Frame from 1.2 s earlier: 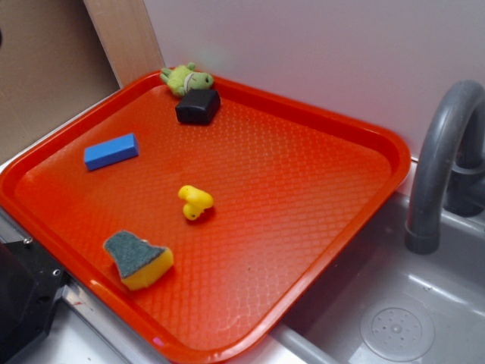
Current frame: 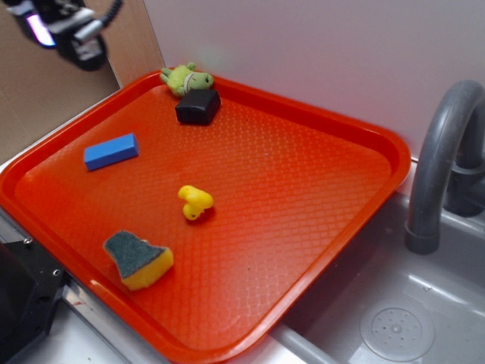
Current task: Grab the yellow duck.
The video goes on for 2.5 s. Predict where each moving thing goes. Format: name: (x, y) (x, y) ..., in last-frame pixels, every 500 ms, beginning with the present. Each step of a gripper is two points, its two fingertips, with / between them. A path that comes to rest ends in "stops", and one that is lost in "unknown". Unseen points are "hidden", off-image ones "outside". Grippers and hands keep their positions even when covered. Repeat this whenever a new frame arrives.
yellow rubber duck: (196, 202) (193, 201) (191, 200) (183, 183) (171, 155) (161, 132)
robot's right gripper: (64, 50)/(94, 69) (144, 121)/(172, 152) (178, 165)/(208, 201) (180, 194)/(208, 231) (182, 199)/(203, 226) (143, 116)/(173, 129)

